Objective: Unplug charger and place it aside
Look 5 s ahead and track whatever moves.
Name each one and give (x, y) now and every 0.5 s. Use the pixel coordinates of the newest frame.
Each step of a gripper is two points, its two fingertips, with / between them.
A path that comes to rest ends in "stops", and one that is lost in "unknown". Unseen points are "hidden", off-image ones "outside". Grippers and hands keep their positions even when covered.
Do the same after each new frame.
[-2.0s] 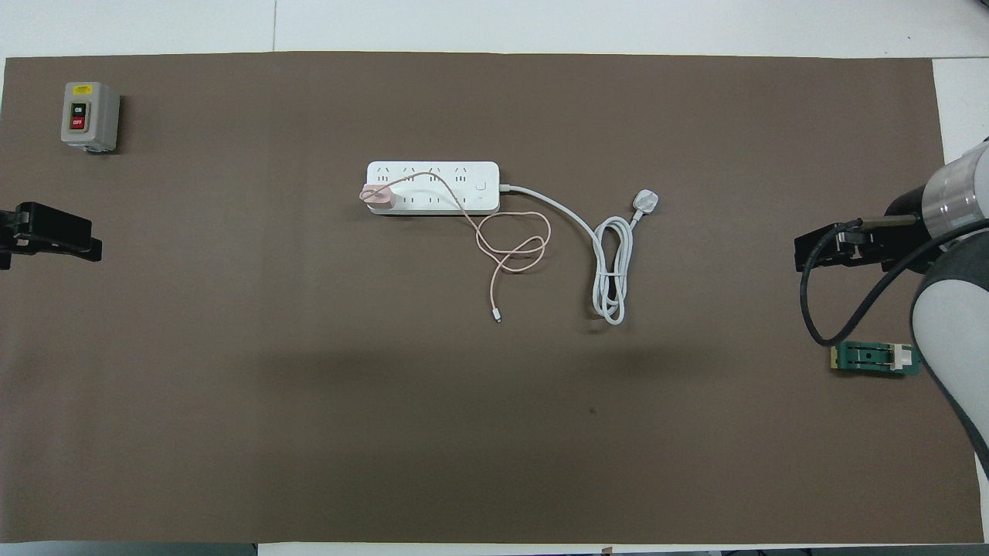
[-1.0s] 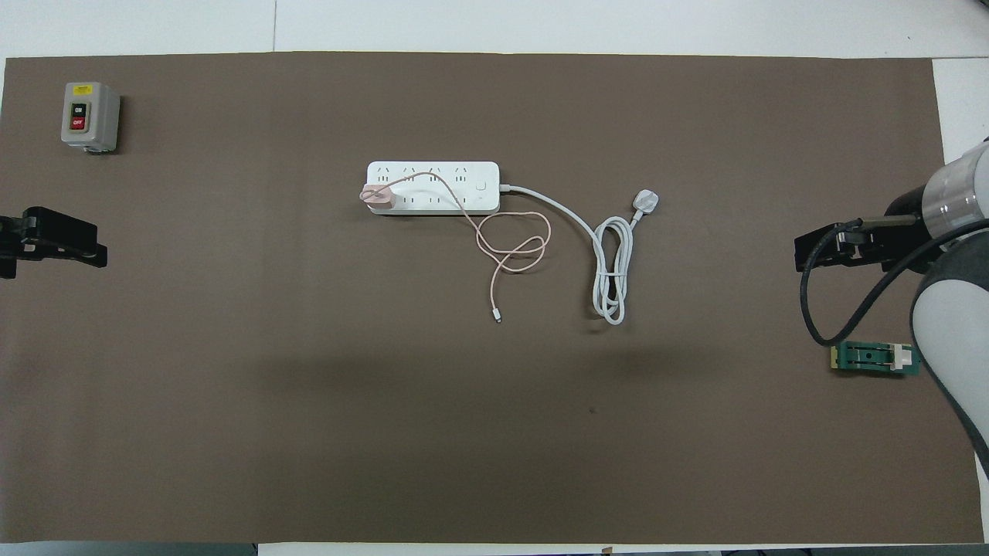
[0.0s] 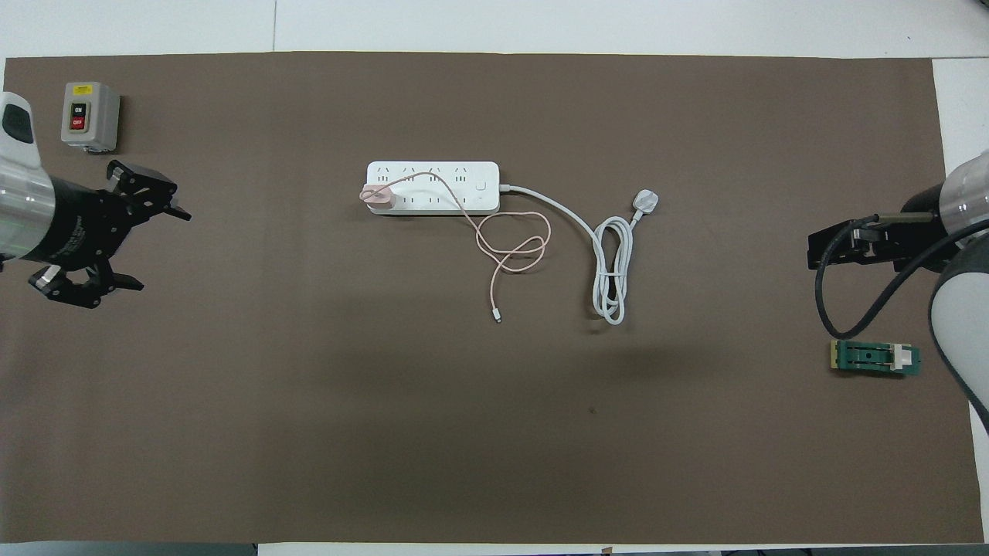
robot's left gripper: (182, 214)/(138, 280) (249, 177)/(238, 242) (294, 151)/(296, 209) (343, 141)/(344, 196) (361, 150)/(360, 204) (369, 158)/(368, 211) (370, 158)/(368, 212) (372, 160)/(371, 213) (373, 164)/(371, 213) stops
robot's right gripper: (896, 262)/(816, 259) (896, 264)/(818, 239) (826, 268)/(780, 204) (747, 272)/(724, 201) (676, 222)/(659, 155) (566, 193)/(560, 131) (506, 180)/(507, 121) (484, 196)/(485, 142) (483, 205)/(481, 153) (475, 218)/(469, 168) (469, 210)/(463, 160)

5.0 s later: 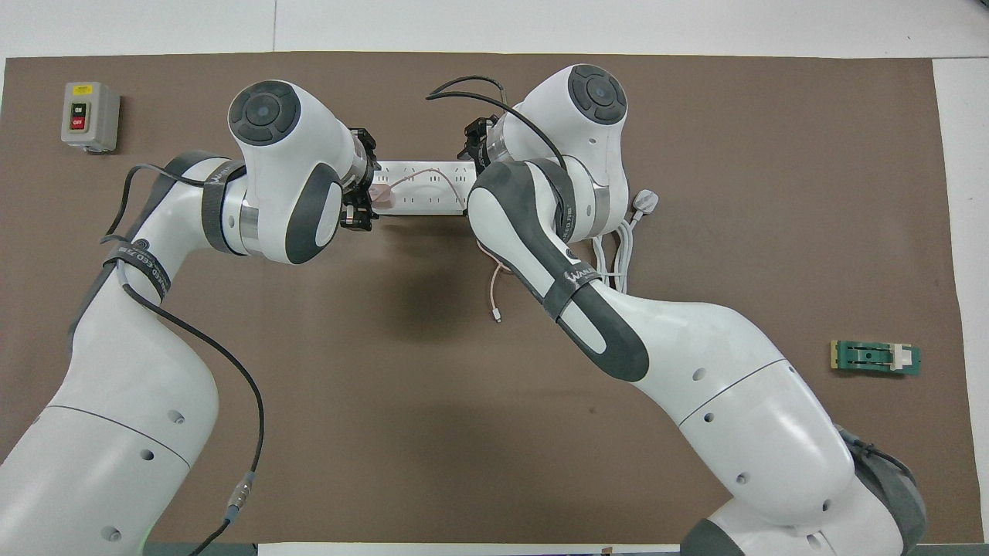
pink charger with cable: (377, 196) (377, 196) (377, 196) (377, 196) (377, 196) (377, 196) (377, 196) (377, 196) (379, 195) (376, 195) (343, 197)
robot's left gripper: (374, 168)/(372, 213) (377, 169)/(375, 214) (384, 171)/(381, 216) (386, 172)/(383, 216) (386, 172)/(383, 217) (386, 172)/(383, 217) (385, 179)/(382, 219) (385, 182)/(383, 219) (384, 189)/(383, 206) (384, 189)/(383, 206) (365, 190)/(364, 208)

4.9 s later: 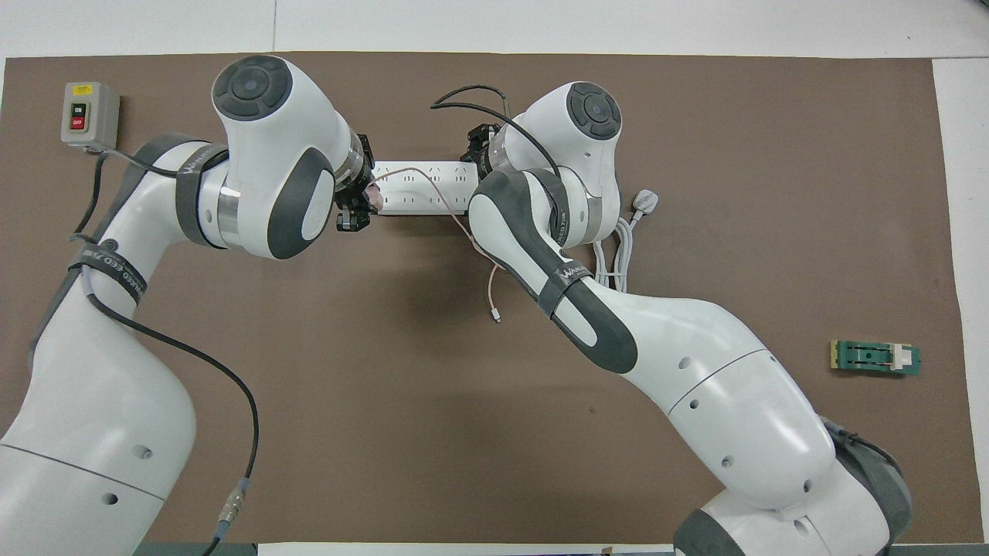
pink charger with cable: (366, 196) (234, 199) (119, 211) (89, 228) (142, 263) (178, 289) stops
robot's left gripper: (373, 190)/(372, 208) (281, 193)/(276, 214) (107, 207)/(96, 227) (100, 218)/(86, 237) (133, 220)/(107, 254) (137, 190)/(97, 242) (140, 192)/(84, 236) (120, 228)/(48, 256) (122, 255)/(43, 276) (110, 256)/(29, 273) (115, 259)/(34, 273)
robot's right gripper: (470, 210)/(465, 162) (470, 210)/(465, 162) (480, 201)/(475, 148) (534, 189)/(523, 130) (675, 185)/(637, 125) (817, 225)/(744, 193) (895, 261)/(814, 254) (920, 257)/(836, 255) (922, 254)/(837, 253) (921, 255)/(837, 254) (914, 259)/(831, 256)

